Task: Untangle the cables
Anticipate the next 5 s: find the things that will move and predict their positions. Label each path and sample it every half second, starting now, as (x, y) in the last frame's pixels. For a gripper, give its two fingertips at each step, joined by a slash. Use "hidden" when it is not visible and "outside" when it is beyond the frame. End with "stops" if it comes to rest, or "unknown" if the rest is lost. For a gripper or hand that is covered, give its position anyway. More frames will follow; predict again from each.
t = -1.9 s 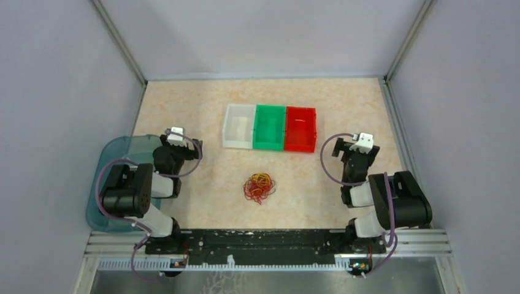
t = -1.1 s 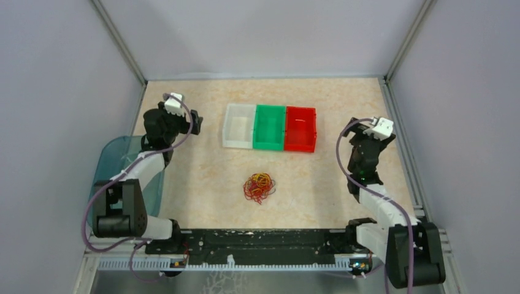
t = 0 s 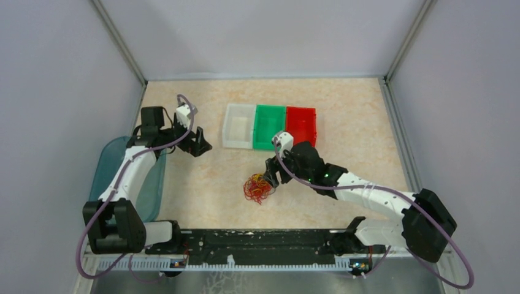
red cable: (258, 190) (258, 190) (257, 190) (247, 188) (229, 185) (233, 183) (228, 186) (225, 170) (224, 162) (221, 151) (222, 141)
red cable: (259, 188) (259, 188) (258, 188) (249, 188) (234, 188) (236, 188) (233, 191) (235, 186) (233, 188) (234, 191) (241, 204)
yellow cable: (260, 182) (260, 182) (260, 182) (252, 186) (238, 191) (241, 193) (237, 197) (236, 189) (235, 188) (236, 191) (238, 201)
tangled multicoloured cable bundle: (259, 187) (259, 187) (258, 187) (250, 188) (235, 190) (239, 191) (236, 195) (236, 188) (235, 189) (235, 192) (240, 203)
robot's left gripper: (197, 136)/(212, 146) (197, 136)/(211, 147) (198, 137)/(212, 149) (203, 145)/(214, 160) (224, 160)/(229, 179) (225, 156)/(228, 176) (230, 168)/(230, 169) (226, 149)/(226, 149) (225, 139)/(225, 139) (222, 126)/(222, 126) (215, 106)/(215, 106)
robot's right gripper: (262, 177)/(275, 166) (261, 185)/(267, 178) (260, 181)/(261, 181) (251, 170)/(251, 170) (235, 165)/(235, 165) (231, 168)/(231, 168) (226, 166)/(227, 165) (235, 172)/(240, 156) (224, 172)/(231, 156) (214, 180)/(219, 167) (227, 192)/(234, 183)

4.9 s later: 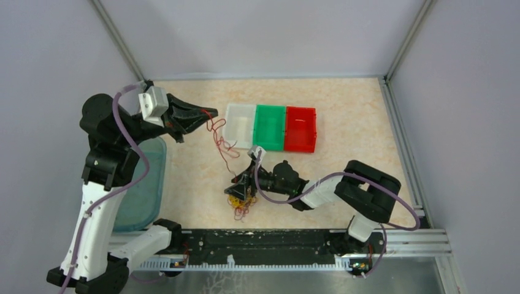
red cable: (223, 142) (217, 131) (223, 125) (229, 118) (235, 110) (240, 114) (235, 112) (237, 121) (239, 127) stops
robot's left gripper: (217, 111)/(217, 111) (199, 80)/(199, 80) (196, 73)/(196, 73) (216, 74)/(216, 74) (229, 77)/(229, 77) (234, 84)/(234, 84) (225, 77)/(225, 77) (231, 85)/(231, 85) (242, 104)/(243, 105) (236, 107)/(243, 114) (237, 107)/(240, 110)
robot's right gripper: (224, 190)/(231, 181) (238, 193)/(246, 185) (237, 173)/(249, 161) (256, 162)/(271, 152) (272, 153)/(289, 148) (275, 153)/(292, 149) (274, 155)/(291, 150) (271, 155)/(288, 150) (276, 151)/(292, 146) (275, 150)/(292, 146) (273, 154)/(289, 149)

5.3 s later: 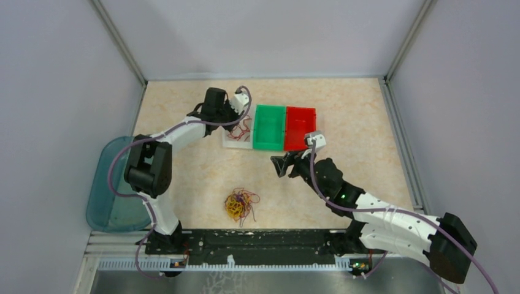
red cable: (245, 200) (245, 200) (245, 200) (245, 200) (244, 197) (245, 195) (245, 196) (245, 196) (245, 193) (244, 185) (242, 174)
yellow cable: (236, 207) (236, 207) (236, 207) (236, 207) (236, 205) (236, 203) (236, 203) (236, 203) (236, 201) (236, 198) (237, 194)
tangled multicoloured cable bundle: (240, 205) (240, 205) (240, 205) (240, 205) (240, 203) (240, 202) (241, 202) (241, 202) (240, 200) (240, 197) (240, 193)
robot's left gripper: (236, 120)/(238, 122) (231, 110)/(240, 118) (205, 99)/(220, 116) (206, 134)/(217, 153) (210, 146)/(218, 167) (213, 151)/(219, 171) (229, 170)/(231, 184) (236, 175)/(237, 186) (237, 180)/(238, 181) (241, 156)/(241, 156) (236, 159)/(236, 159)
robot's right gripper: (272, 156)/(288, 151) (268, 158)/(284, 152) (240, 186)/(250, 174) (240, 196)/(244, 191) (238, 181)/(238, 180) (250, 189)/(255, 184) (258, 180)/(263, 177) (260, 178)/(264, 175) (261, 175)/(265, 172) (262, 173)/(267, 170) (255, 176)/(266, 168)

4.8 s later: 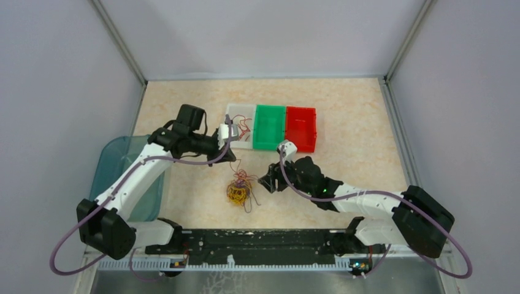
red cable: (243, 176) (240, 170) (236, 152) (232, 130) (237, 124) (238, 124) (238, 125) (239, 126) (240, 124) stops
robot's left gripper: (236, 160)/(236, 160) (237, 149)/(237, 149) (233, 131)/(233, 131) (223, 110)/(223, 110) (231, 105)/(231, 105) (236, 104)/(236, 104) (230, 105)/(230, 105) (238, 114)/(238, 115) (235, 103)/(246, 122) (208, 116)/(219, 136) (211, 156)/(217, 177)
robot's right gripper: (258, 180)/(267, 173) (233, 166)/(244, 154) (235, 171)/(239, 167) (250, 183)/(254, 179) (259, 173)/(268, 166) (269, 165)/(280, 160) (272, 164)/(283, 158) (273, 164)/(285, 159) (267, 166)/(280, 159) (242, 183)/(251, 172) (239, 190)/(246, 180)

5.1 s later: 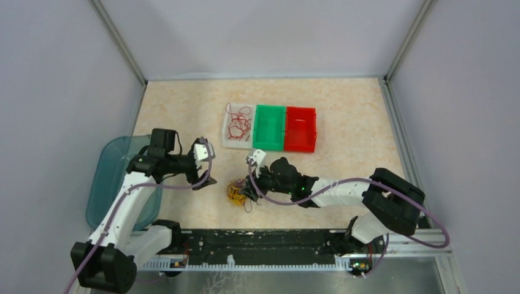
yellow cable: (237, 193) (237, 193) (237, 193) (236, 189) (236, 185) (233, 194) (233, 194) (235, 184) (235, 171) (233, 162) (226, 155)
tangled multicoloured cable bundle: (240, 193) (240, 193) (240, 193) (238, 187) (237, 185) (233, 193) (234, 193) (237, 188) (241, 183) (238, 186) (228, 185)
robot's left gripper: (212, 160)/(217, 181) (221, 170)/(222, 187) (226, 164)/(228, 181) (225, 167)/(226, 185) (227, 160)/(229, 178) (231, 166)/(231, 178) (233, 173)/(233, 174) (232, 163)/(232, 163) (233, 146)/(233, 146) (229, 126)/(229, 126) (220, 101)/(220, 101)
robot's right gripper: (239, 191)/(245, 182) (243, 185)/(243, 184) (240, 182)/(248, 173) (241, 180)/(241, 180) (236, 171)/(236, 171) (234, 178)/(234, 177) (234, 179)/(234, 178) (231, 175)/(239, 164) (225, 172)/(231, 162) (224, 173)/(229, 166) (229, 179)/(233, 173)

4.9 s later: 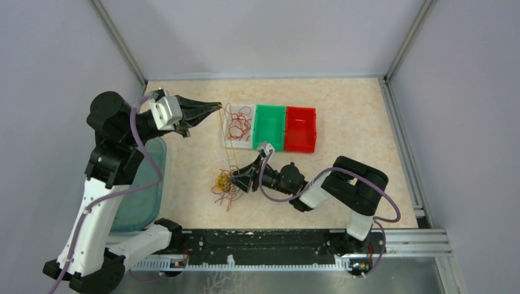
yellow cable: (226, 156) (227, 150) (228, 145) (228, 142) (227, 136) (216, 126) (188, 108) (160, 90) (169, 96) (208, 103) (212, 106)
tangled multicoloured cable bundle: (227, 186) (238, 182) (241, 180) (236, 180) (238, 181) (240, 184) (243, 190) (245, 195) (245, 199) stops
robot's left gripper: (221, 104)/(221, 104) (212, 90)/(212, 90) (215, 98)/(215, 98) (217, 95)/(217, 95) (212, 90)/(212, 90) (208, 73)/(208, 73) (174, 37)/(174, 37) outside (136, 21)/(136, 21) (192, 57)/(192, 57) (197, 63)/(197, 63)
robot's right gripper: (228, 179)/(232, 173) (239, 180)/(247, 171) (233, 166)/(246, 148) (221, 173)/(231, 157) (223, 173)/(233, 158) (230, 184)/(238, 173) (240, 196)/(247, 188) (241, 197)/(250, 187) (231, 175)/(244, 159) (222, 156)/(235, 132) (216, 138)/(224, 128)

